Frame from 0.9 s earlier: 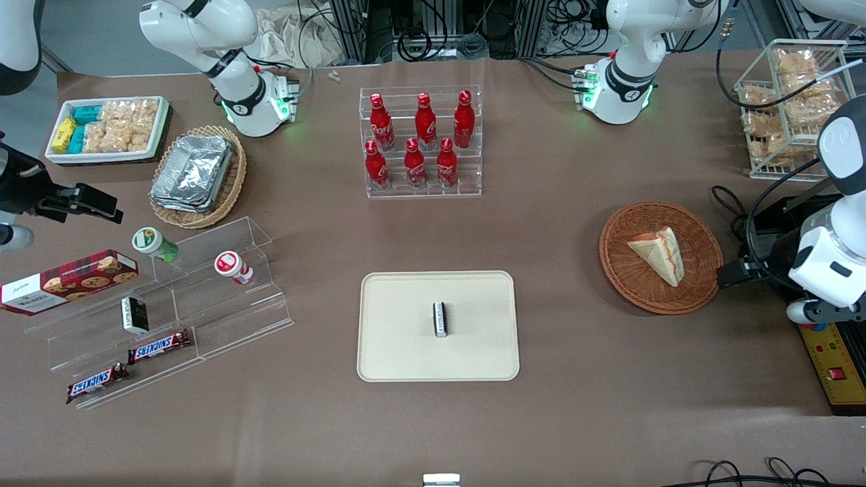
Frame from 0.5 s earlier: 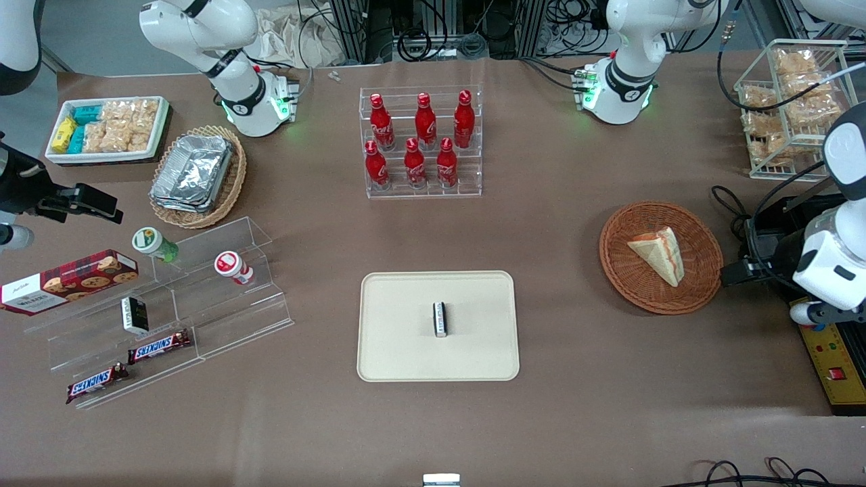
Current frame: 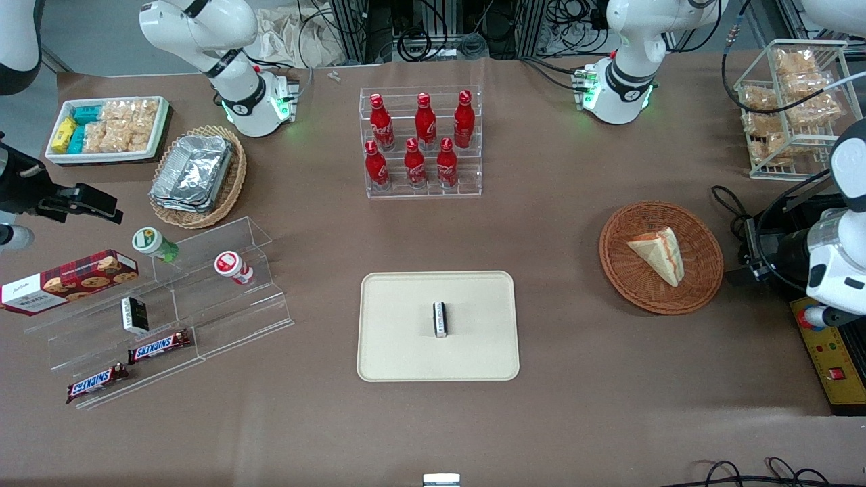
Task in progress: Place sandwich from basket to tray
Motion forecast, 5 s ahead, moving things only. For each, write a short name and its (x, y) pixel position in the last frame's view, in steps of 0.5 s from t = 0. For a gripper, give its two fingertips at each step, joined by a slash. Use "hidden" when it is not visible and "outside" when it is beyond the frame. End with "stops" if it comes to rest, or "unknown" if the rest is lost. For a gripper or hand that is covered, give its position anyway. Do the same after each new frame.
triangular sandwich: (659, 254) (659, 254) (659, 254) (659, 254) (659, 254) (659, 254) (661, 254) (669, 251) (677, 248) hidden hidden
gripper: (728, 279)/(767, 262) (700, 276)/(731, 253) (673, 260)/(700, 239) (666, 259)/(690, 237) (662, 258)/(684, 237) (653, 258)/(674, 238) (655, 254)/(664, 246) (673, 245)/(680, 240) (670, 236)/(679, 234) (555, 277)/(564, 277) (510, 315)/(517, 316)

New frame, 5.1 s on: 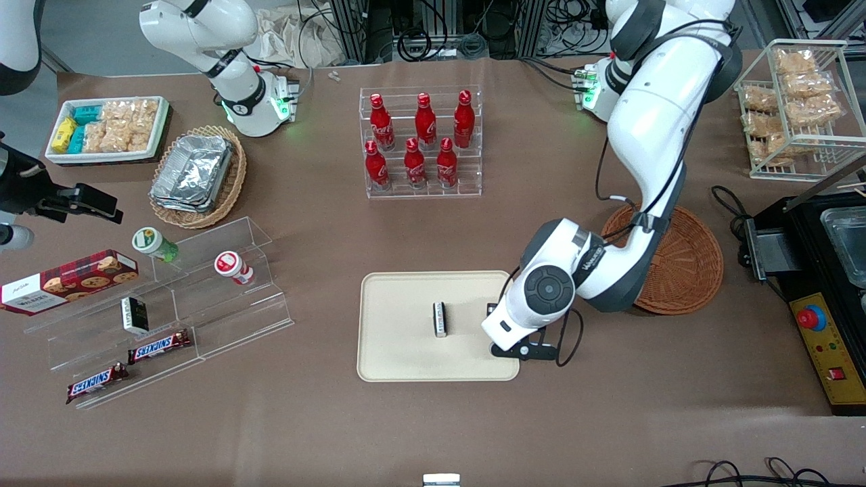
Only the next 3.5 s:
gripper: (509, 318)/(516, 318) (499, 319)/(506, 320) (492, 323)/(519, 324) (488, 328)/(526, 328) (560, 330)/(607, 323) (631, 280)/(677, 275) (722, 244)/(774, 243) (745, 275)/(792, 269)

